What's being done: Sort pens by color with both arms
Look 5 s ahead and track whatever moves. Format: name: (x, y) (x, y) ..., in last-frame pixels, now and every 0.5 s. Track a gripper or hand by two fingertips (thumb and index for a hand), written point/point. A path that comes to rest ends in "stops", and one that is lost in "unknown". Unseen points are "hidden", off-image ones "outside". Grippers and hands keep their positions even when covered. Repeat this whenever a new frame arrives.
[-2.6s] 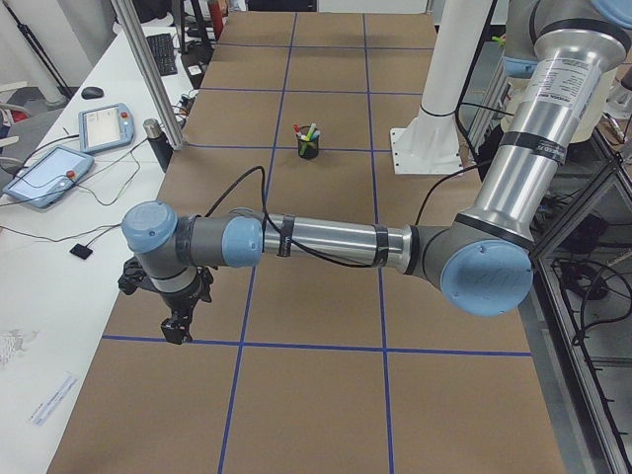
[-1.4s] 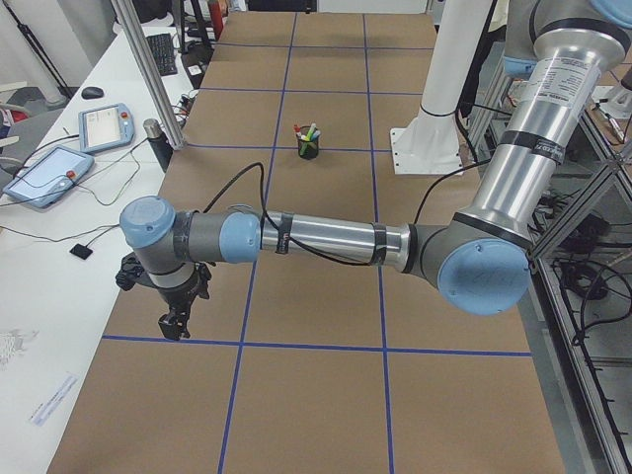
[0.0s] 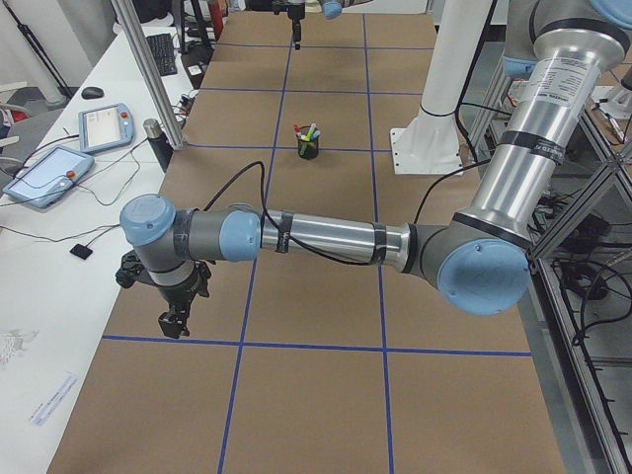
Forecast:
hand on the left: outside outside outside outside outside (58, 11)/(66, 15) (75, 23)/(82, 27) (93, 35)/(98, 39) (103, 44)/(108, 49) (98, 47)/(104, 52) (94, 48)/(100, 54)
robot's right gripper: (297, 51)/(295, 44) (298, 69)/(297, 60) (305, 85)/(305, 75) (311, 97)/(311, 86) (319, 112)/(319, 99) (319, 127)/(320, 113) (319, 137)/(320, 122) (320, 140)/(320, 126) stops

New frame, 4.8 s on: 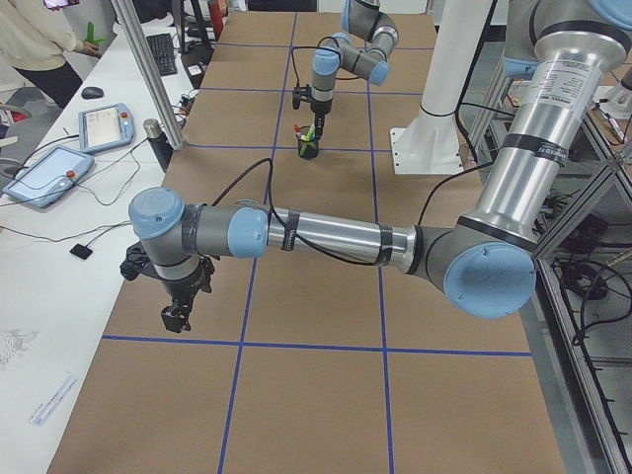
blue pen: (310, 142) (310, 142) (310, 142) (310, 142) (310, 142) (310, 141) (310, 137) (309, 131) (302, 122) (294, 112) (286, 101)
smartphone: (61, 2) (62, 8) (62, 14) (78, 30) (107, 56) stops
hand on the left: (95, 48)/(101, 54) (93, 48)/(98, 54) (91, 48)/(96, 54) (92, 60)/(98, 66) (97, 83)/(104, 88) stops
hand on the right: outside outside (49, 21)/(59, 7) (68, 31)/(78, 22) (103, 51)/(114, 52) stops
robot's right gripper: (318, 140)/(318, 130) (317, 137)/(318, 127) (317, 137)/(318, 128) (317, 137)/(318, 129) (318, 136)/(318, 130) (318, 135)/(318, 131) (318, 134)/(318, 131) (318, 121)/(318, 118) (319, 102)/(319, 99) (309, 88)/(309, 86) (295, 90)/(296, 88)

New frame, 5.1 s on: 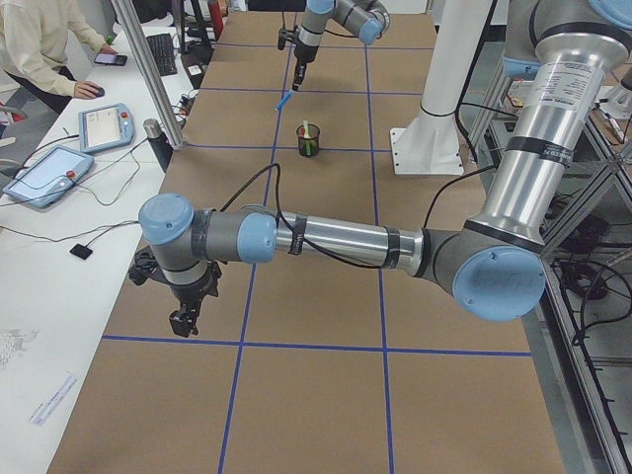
blue pen: (284, 100) (278, 111) (272, 121) (268, 129) (270, 136) (271, 143) hidden hidden (272, 144) stops
hand on the left: (97, 86)/(104, 91) (97, 86)/(104, 91) (97, 86)/(104, 91) (97, 86)/(104, 91) (97, 86)/(104, 91) (97, 86)/(104, 91) (97, 86)/(104, 91) (99, 82)/(106, 87) (113, 55)/(120, 60) (127, 49)/(135, 53) (141, 43)/(150, 46)
robot's left gripper: (194, 332)/(213, 298) (194, 351)/(213, 316) (196, 359)/(215, 323) (197, 360)/(216, 324) (195, 357)/(214, 322) (181, 333)/(198, 299) (188, 272)/(199, 242) (235, 187)/(235, 164) (278, 142)/(273, 122) (301, 137)/(296, 119) (302, 138)/(299, 125)
robot's right gripper: (294, 91)/(294, 89) (287, 103)/(287, 101) (281, 118)/(281, 116) (278, 123)/(279, 121) (279, 124)/(279, 120) (281, 126)/(281, 112) (290, 114)/(289, 101) (297, 95)/(295, 82) (300, 82)/(297, 69) (301, 68)/(297, 56) (303, 63)/(298, 52)

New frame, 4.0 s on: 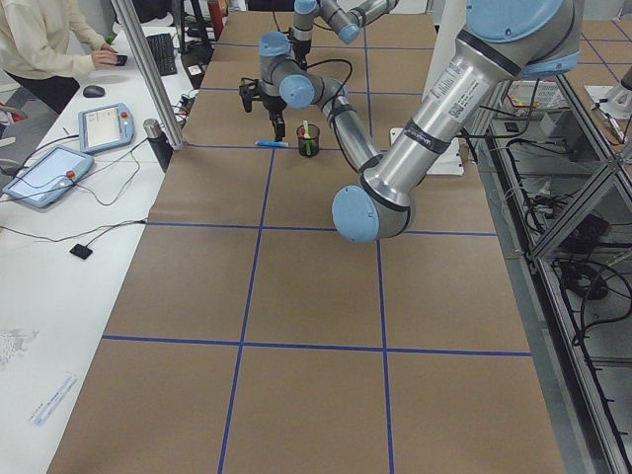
white marker with red cap: (305, 143) (305, 143) (305, 143) (305, 142) (306, 139) (298, 133) (274, 124) (253, 118) (254, 126) (258, 135) (262, 144)
hand on the left: (113, 55)/(120, 60) (127, 49)/(135, 53) (141, 43)/(150, 47) (144, 45)/(153, 48) (116, 69)/(124, 74) (103, 82)/(110, 87) (121, 69)/(129, 73) (133, 60)/(141, 63) (105, 81)/(112, 86) (104, 77)/(112, 82) (113, 64)/(121, 69)
robot's left gripper: (277, 143)/(272, 123) (301, 137)/(296, 118) (303, 138)/(299, 125) (302, 133)/(301, 130) (303, 133)/(303, 130) (303, 120)/(302, 116) (282, 107)/(281, 102) (253, 113)/(253, 109) (257, 124)/(256, 120) (263, 135)/(263, 132) (264, 138)/(263, 134)
robot's right gripper: (300, 82)/(297, 69) (301, 68)/(297, 57) (303, 63)/(298, 52) stops

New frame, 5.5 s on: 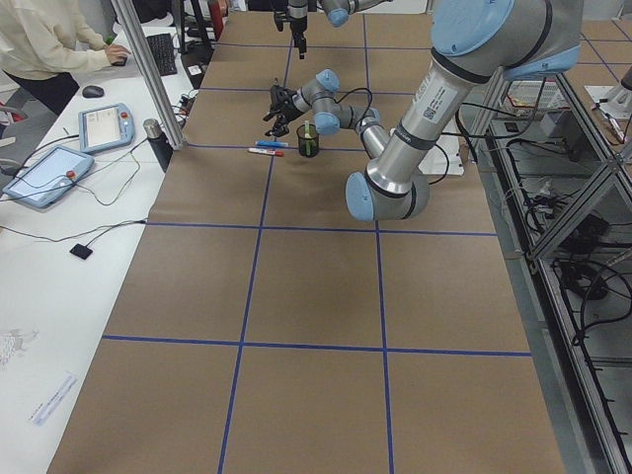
hand on the left: (121, 52)/(129, 56) (109, 69)/(117, 74) (100, 81)/(107, 87) (97, 87)/(104, 92) stops
robot's left gripper: (266, 135)/(265, 123) (269, 127)/(269, 108) (266, 151)/(271, 132) (250, 194)/(261, 174) (236, 224)/(250, 202) (233, 231)/(248, 209) stops
robot's right gripper: (301, 60)/(296, 49) (298, 61)/(294, 51) (294, 65)/(292, 55) (304, 86)/(303, 78) (312, 110)/(311, 103) (309, 125)/(309, 120) stops

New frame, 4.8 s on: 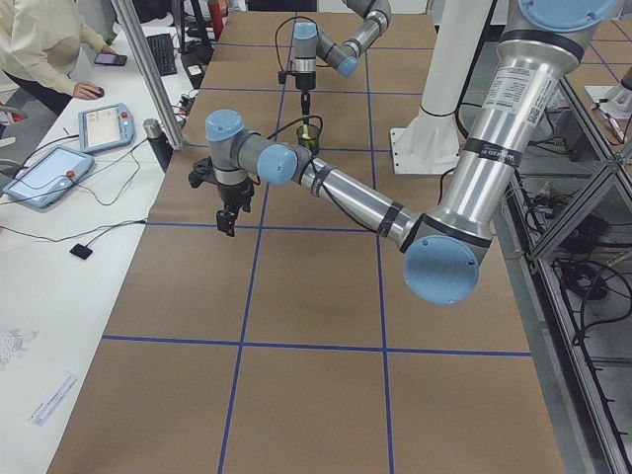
green highlighter pen: (306, 133) (306, 132) (306, 130) (303, 124) (296, 115) (284, 114) (272, 114) (265, 114) hidden hidden hidden
robot's right gripper: (306, 125)/(306, 123) (306, 125)/(306, 124) (306, 124)/(306, 123) (304, 115)/(304, 114) (297, 101)/(297, 100) (284, 92)/(284, 91) (270, 98)/(270, 97) (267, 116)/(267, 114) (267, 128)/(268, 126) (265, 136)/(266, 134) (266, 141)/(266, 139)

